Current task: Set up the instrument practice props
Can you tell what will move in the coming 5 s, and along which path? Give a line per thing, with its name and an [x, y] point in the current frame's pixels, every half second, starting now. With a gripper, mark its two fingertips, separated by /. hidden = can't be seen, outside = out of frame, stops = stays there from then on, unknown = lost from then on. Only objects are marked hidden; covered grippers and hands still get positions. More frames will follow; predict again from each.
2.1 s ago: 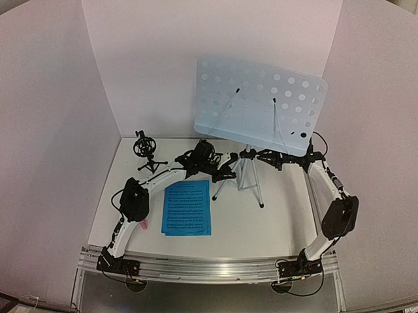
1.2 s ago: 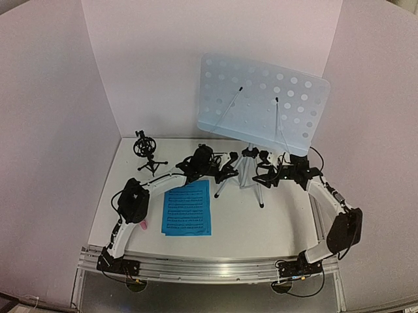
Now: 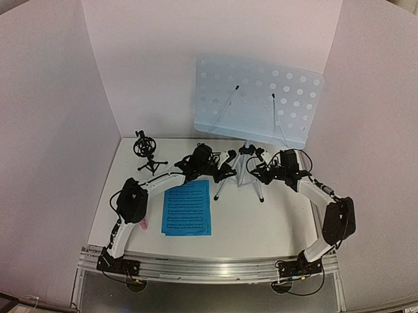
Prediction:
blue sheet music title page: [186, 206] [186, 206] [186, 206] [186, 206] [186, 206] [186, 206] [186, 206] [185, 206] [185, 206] [184, 202] [182, 198]
pink toy microphone: [136, 208] [136, 208] [136, 208] [136, 208] [136, 208] [136, 208] [135, 209] [133, 210] [132, 211] [128, 212] [127, 212]
left gripper: [236, 171]/[236, 174] [233, 172]/[235, 177] [223, 174]/[226, 183] [198, 184]/[199, 196] [173, 202]/[175, 213] [166, 202]/[169, 208] [163, 207]/[166, 210] [163, 216]/[165, 219] [163, 224]/[164, 226] [165, 212]/[165, 214] [167, 205]/[167, 207]
right gripper: [255, 167]/[251, 172] [257, 167]/[251, 172] [259, 168]/[252, 173] [257, 174]/[252, 178] [245, 188]/[241, 193] [215, 199]/[214, 205] [200, 205]/[200, 211] [199, 205]/[198, 211] [198, 206]/[196, 211] [195, 203]/[193, 208] [193, 203]/[196, 210]

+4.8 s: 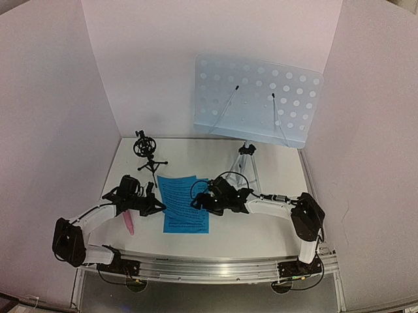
blue sheet music title page: [182, 199] [182, 197] [181, 197] [179, 199] [170, 197] [172, 200] [172, 160] [173, 135] [172, 123] [169, 129] [165, 136]
pink toy microphone: [125, 213] [129, 211] [134, 210] [140, 209] [145, 208] [151, 207] [157, 206] [163, 206] [168, 206] stops
left gripper: [166, 207]/[166, 209] [168, 203]/[168, 205] [168, 203]/[168, 204] [169, 205]/[164, 211] [160, 201]/[150, 209] [157, 193]/[154, 198] [153, 175]/[152, 177] [161, 153]/[160, 156] [164, 139]/[164, 142] [161, 130]/[161, 132] [151, 118]/[151, 120]
right gripper: [193, 201]/[191, 205] [193, 207]/[205, 217] [194, 208]/[199, 212] [193, 207]/[195, 209] [182, 204]/[183, 205] [180, 201]/[181, 202] [188, 170]/[189, 172] [192, 154]/[192, 156] [195, 145]/[196, 147] [206, 144]/[198, 151] [230, 128]/[213, 135]

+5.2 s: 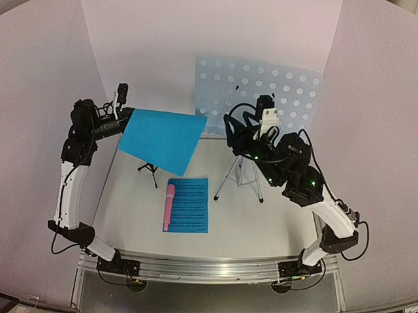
blue sheet music title page: [162, 138] [148, 112] [142, 123] [141, 120] [139, 108] [138, 91] [139, 89] [138, 91] [148, 89] [159, 102] [167, 115]
left gripper: [143, 112]/[143, 114] [127, 112]/[127, 113] [133, 131]/[133, 133] [133, 121]/[133, 123] [133, 112]/[133, 114] [133, 105]/[133, 107] [133, 105]/[133, 107] [134, 106]/[134, 108] [137, 112]/[137, 113] [139, 106]/[139, 108] [143, 97]/[143, 99]
right gripper: [244, 113]/[225, 115] [235, 111]/[221, 110] [234, 112]/[219, 110] [232, 110]/[222, 109] [231, 110]/[222, 110] [230, 111]/[221, 111] [231, 110]/[221, 109] [231, 107]/[221, 106] [228, 108]/[225, 106] stops

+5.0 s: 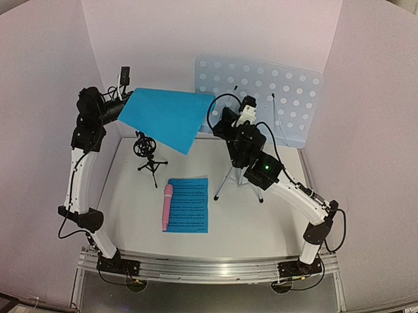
blue sheet music title page: [167, 115] [165, 106] [169, 101] [176, 97] [182, 99] [196, 105] [203, 105] [210, 104] [214, 96] stops
left gripper: [143, 97]/[143, 99] [141, 96]/[141, 98] [145, 94]/[145, 96] [152, 92]/[152, 94] [161, 93]/[161, 95] [180, 96]/[180, 98] [188, 101]/[188, 103] [194, 107]/[194, 109] [192, 105]/[194, 109] [181, 93]/[184, 99] [182, 90]/[184, 94]

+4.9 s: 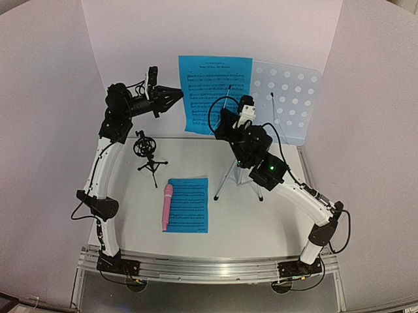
blue sheet music title page: [215, 95] [217, 95] [222, 94] [224, 94] [224, 95] [226, 96] stops
left gripper: [182, 90]/[184, 95] [185, 89]/[185, 91] [189, 85]/[189, 87] [193, 83]/[193, 85] [193, 84]/[193, 86] [193, 86]/[193, 89] [192, 89]/[193, 95] [182, 100]/[186, 109] [182, 113]/[185, 121] stops
right gripper: [224, 109]/[222, 108] [224, 109]/[222, 108] [223, 108]/[221, 107] [223, 108]/[221, 107] [225, 108]/[214, 108] [231, 114]/[221, 123] [240, 127]/[238, 150] [262, 109]/[247, 110] [287, 85]/[271, 85] [280, 83]/[267, 85] [273, 83]/[263, 85]

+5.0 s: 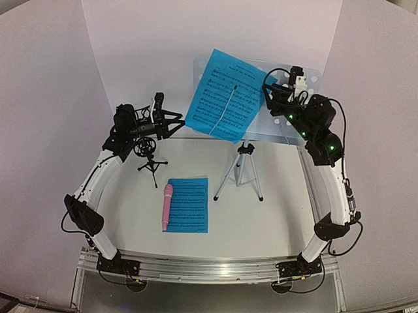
left gripper: [182, 115]/[185, 122] [182, 115]/[185, 122] [182, 115]/[185, 122] [183, 116]/[185, 122] [184, 116]/[186, 122] [186, 116]/[188, 122] [190, 118]/[192, 124] [188, 103]/[190, 113] [189, 99]/[194, 114] [194, 106]/[201, 119] [194, 104]/[206, 118]
right gripper: [273, 83]/[263, 85] [278, 81]/[268, 82] [279, 79]/[269, 80] [276, 78]/[270, 79] [272, 75]/[270, 76] [262, 68]/[260, 69] [259, 62]/[258, 64] [255, 63]/[253, 64] [261, 58]/[258, 61] [258, 60]/[256, 62] [252, 67]/[250, 68]

